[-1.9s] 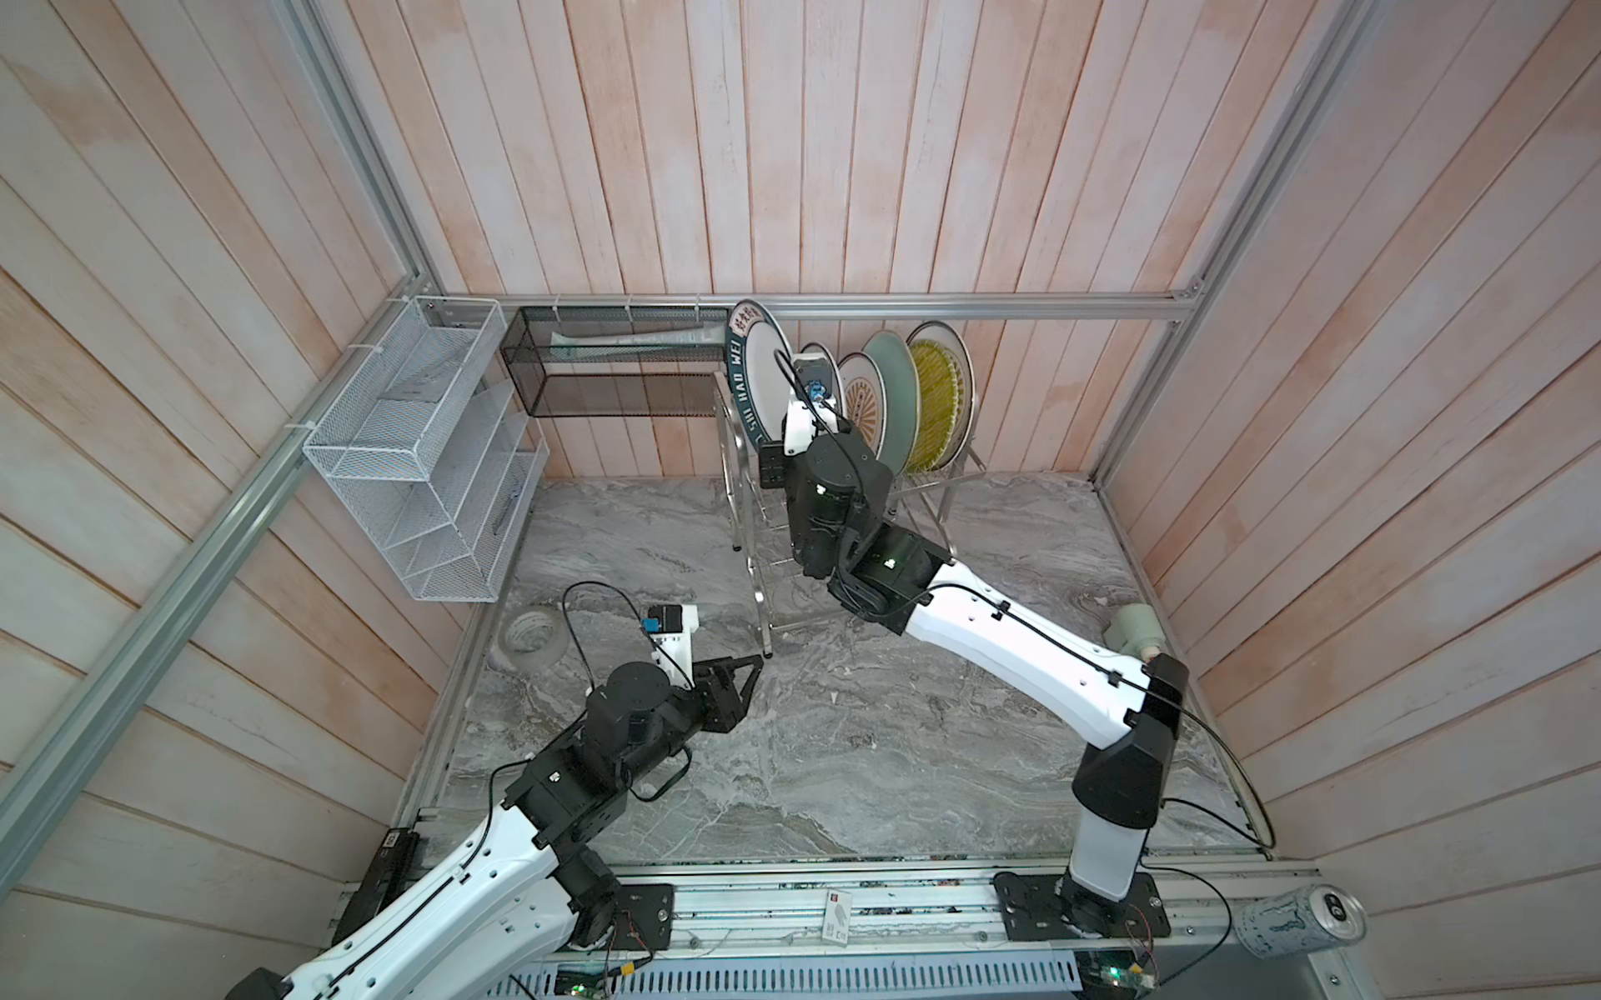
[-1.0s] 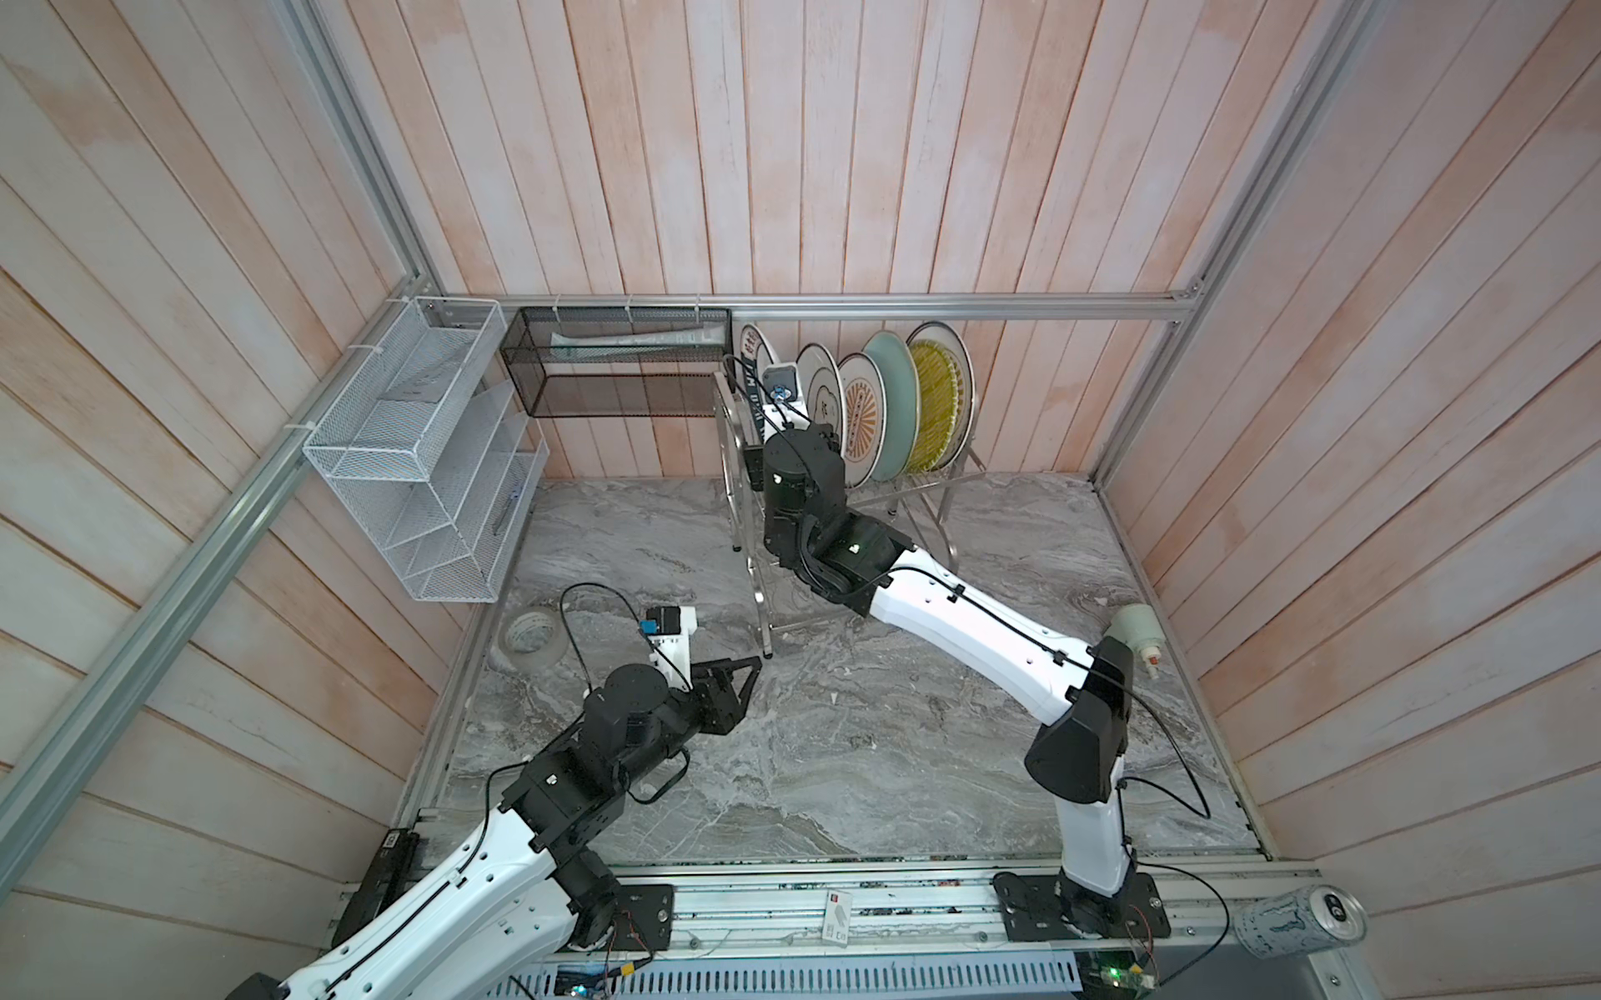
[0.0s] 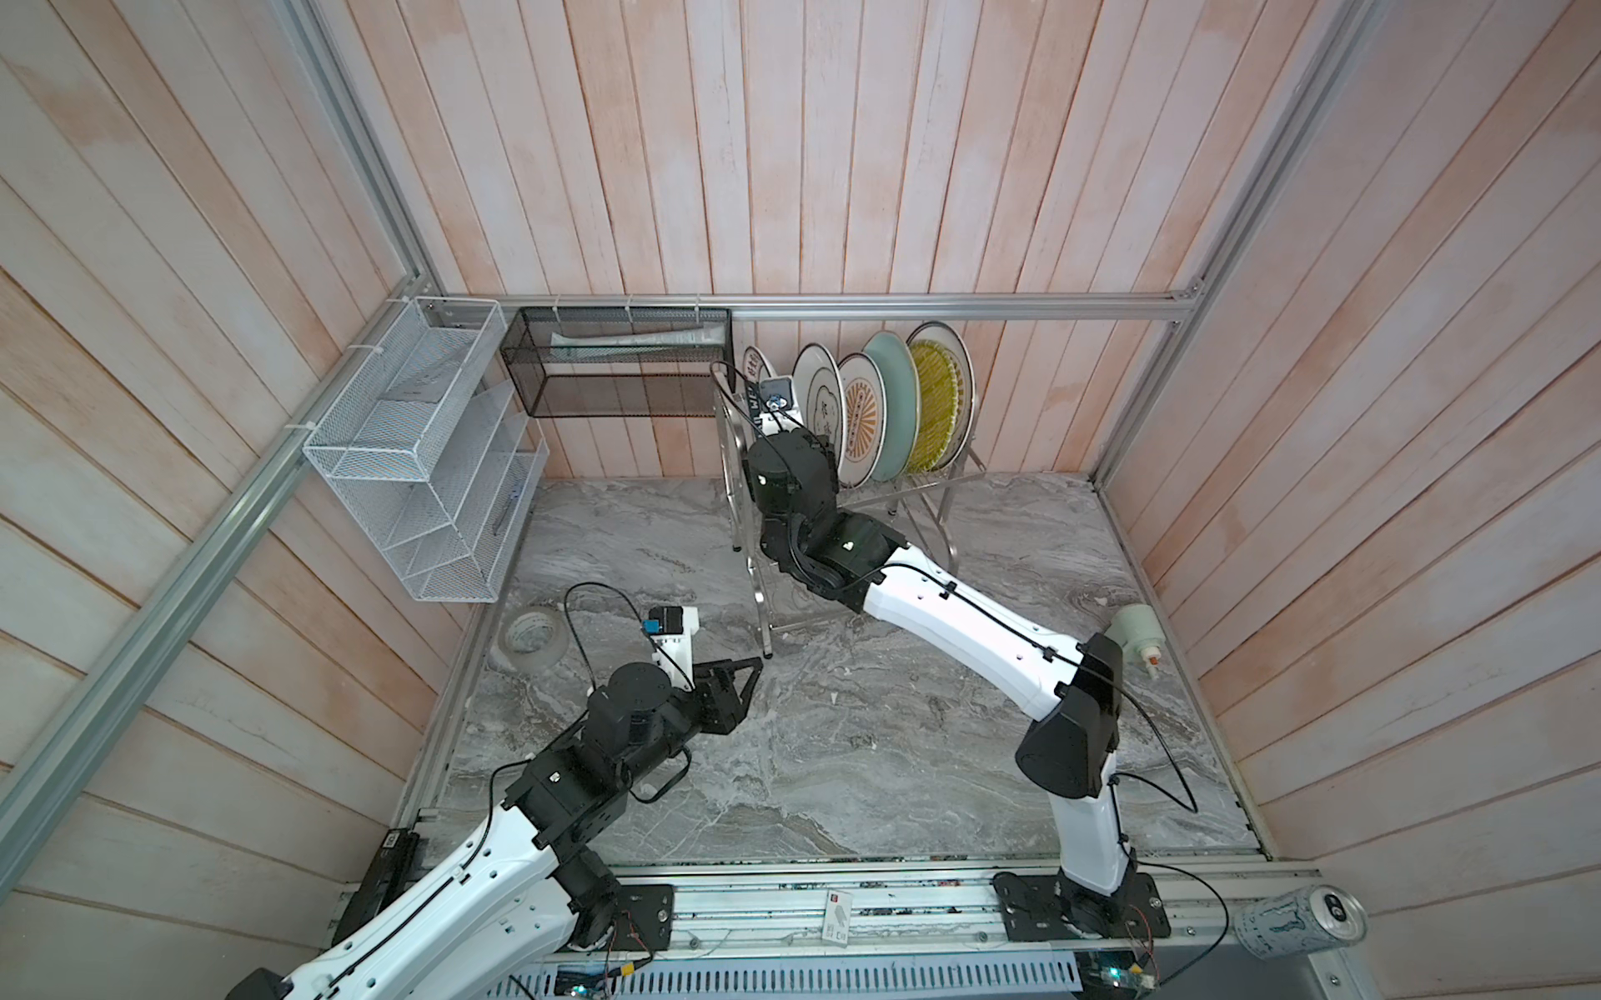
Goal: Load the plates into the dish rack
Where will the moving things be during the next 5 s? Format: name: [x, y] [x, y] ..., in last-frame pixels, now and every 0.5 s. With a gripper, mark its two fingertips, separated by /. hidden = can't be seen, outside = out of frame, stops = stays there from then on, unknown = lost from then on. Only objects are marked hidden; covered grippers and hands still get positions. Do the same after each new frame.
robot's left gripper: [734, 663]/[760, 663] [734, 663]/[760, 663] [734, 663]/[761, 663] [734, 663]/[761, 663] [734, 663]/[761, 663] [734, 663]/[761, 663] [734, 663]/[761, 663] [733, 665]/[760, 665] [735, 662]/[765, 662] [737, 636]/[774, 637] [723, 616]/[766, 615]
robot's right gripper: [790, 423]/[794, 422] [791, 424]/[795, 423] [791, 424]/[795, 423] [790, 425]/[795, 424] [786, 427]/[797, 426] [787, 423]/[804, 422] [791, 418]/[811, 416] [797, 400]/[820, 398] [855, 426]/[892, 424] [982, 465]/[1029, 472] [1029, 488]/[1089, 502]

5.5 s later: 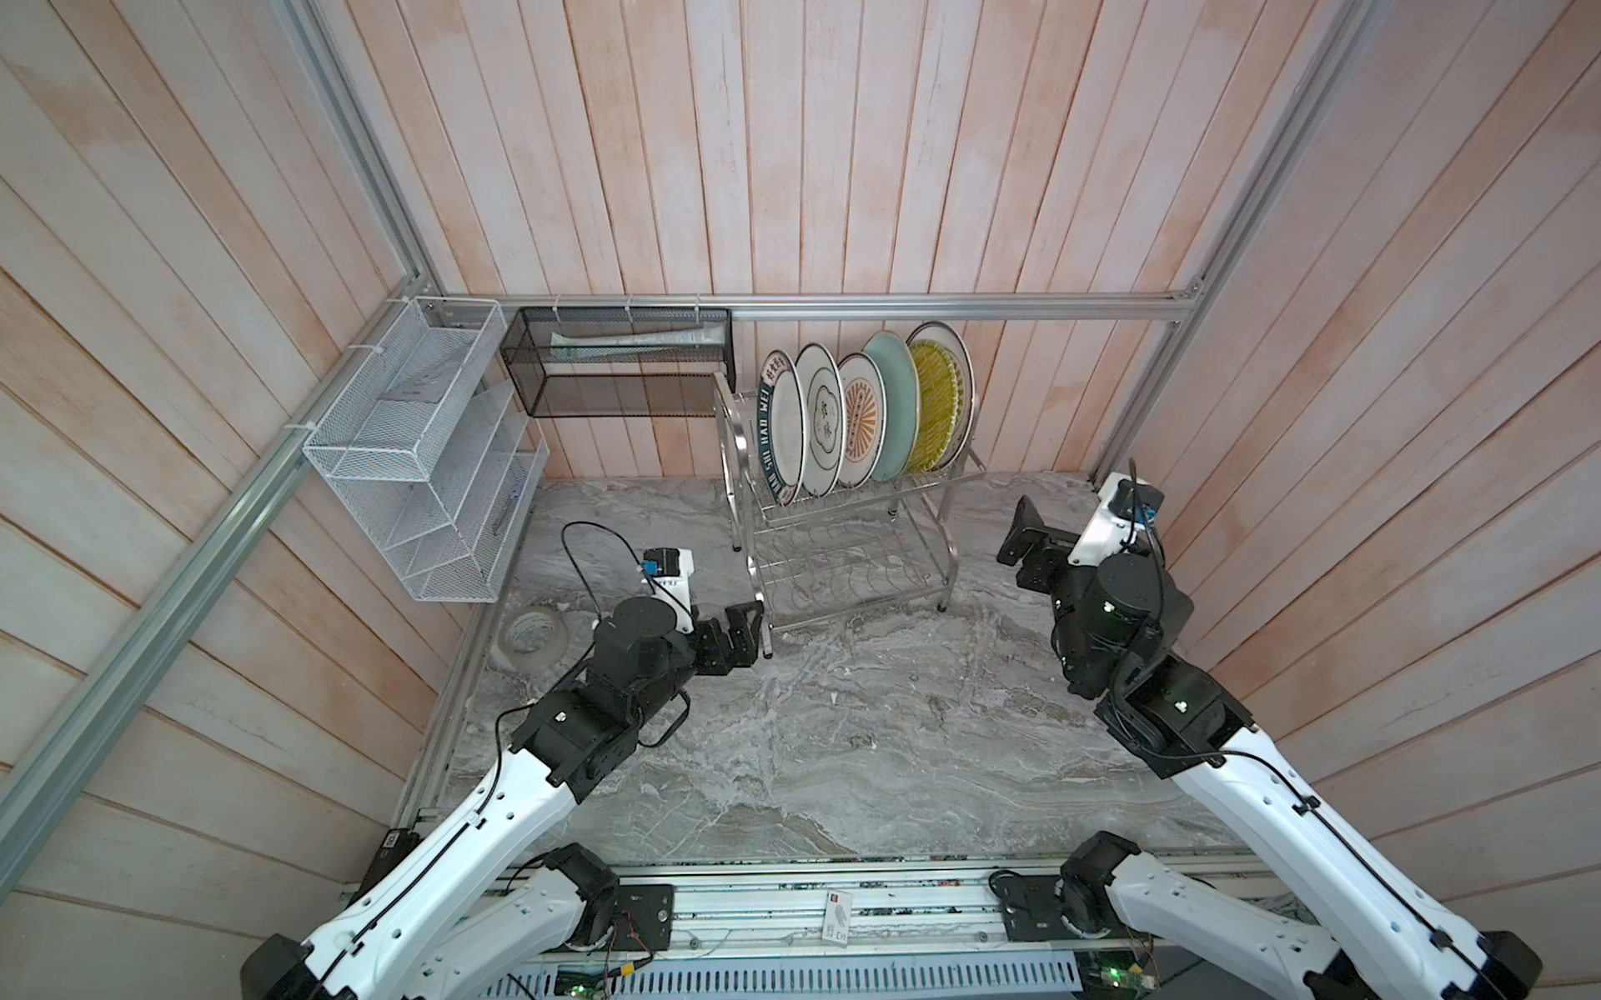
robot's left gripper: [700, 609]/[760, 606] [675, 600]/[739, 597] [632, 586]/[700, 578] [593, 585]/[658, 573] [567, 600]/[627, 580] [558, 612]/[617, 593] [565, 614]/[624, 601] [585, 613]/[643, 608] stops
robot's right gripper: [1023, 500]/[1101, 518] [1026, 513]/[1104, 530] [1052, 525]/[1130, 548] [1057, 547]/[1130, 570] [1061, 562]/[1130, 581] [1067, 564]/[1132, 583] [1073, 572]/[1137, 592] [1068, 584]/[1132, 598] [1056, 599]/[1117, 610] [1048, 608]/[1104, 613] [1025, 603]/[1082, 601]

